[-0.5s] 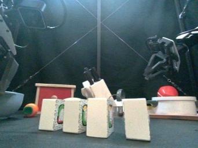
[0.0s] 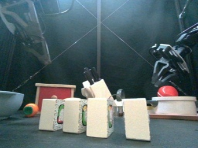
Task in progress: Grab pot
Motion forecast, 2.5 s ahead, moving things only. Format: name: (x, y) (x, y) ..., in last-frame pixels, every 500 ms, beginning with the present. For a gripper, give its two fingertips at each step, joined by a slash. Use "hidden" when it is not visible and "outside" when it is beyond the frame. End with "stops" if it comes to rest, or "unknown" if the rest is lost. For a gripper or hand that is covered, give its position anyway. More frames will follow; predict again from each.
white pot: (174, 106) (174, 106) (174, 106) (173, 105) (170, 104) (167, 102)
red toy tomato: (168, 94) (168, 94) (168, 94) (166, 93) (162, 92) (158, 90)
left gripper: (46, 64)/(50, 63) (71, 43)/(61, 11) (68, 50)/(61, 19) (67, 54)/(62, 25) (66, 55)/(61, 27) (66, 57)/(60, 30)
right gripper: (153, 84)/(156, 87) (173, 86)/(178, 89) (179, 95)/(185, 98) (177, 97)/(184, 99) (174, 96)/(179, 97) (171, 94)/(174, 95)

